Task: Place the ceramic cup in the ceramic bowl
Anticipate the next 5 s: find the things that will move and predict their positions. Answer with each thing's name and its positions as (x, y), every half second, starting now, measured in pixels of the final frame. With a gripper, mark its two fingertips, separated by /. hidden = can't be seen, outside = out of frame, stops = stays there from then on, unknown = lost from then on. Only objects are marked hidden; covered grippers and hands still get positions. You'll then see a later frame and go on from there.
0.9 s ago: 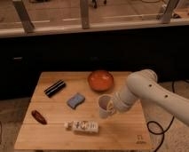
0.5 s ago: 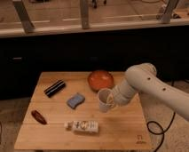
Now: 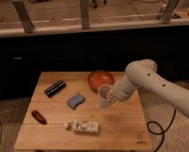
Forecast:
white ceramic cup: (105, 96) (105, 96) (105, 88) (105, 83) (103, 81) (102, 79) (101, 77) (100, 75) (100, 73) stops
robot's right gripper: (109, 105)/(108, 104) (108, 105)/(107, 104) (109, 98)/(108, 96) (109, 91)/(108, 90) (107, 89)/(106, 88) (105, 87)/(104, 86) (103, 86)/(102, 84) (102, 83)/(101, 82) (102, 82)/(102, 81) (102, 81)/(101, 80) (101, 81)/(101, 79)

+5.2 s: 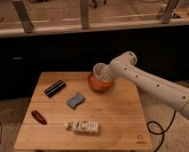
white ceramic cup: (100, 72) (100, 72) (100, 72) (100, 74) (99, 77) (99, 77) (99, 78) stops
robot's right gripper: (101, 81)/(101, 79) (101, 80)/(101, 79) (101, 81)/(101, 79) (101, 81)/(101, 80) (100, 84)/(99, 83) (100, 84)/(99, 83) (100, 85)/(99, 84) (100, 86)/(99, 83) (102, 91)/(97, 78) (103, 92)/(97, 76) (104, 92)/(97, 75)

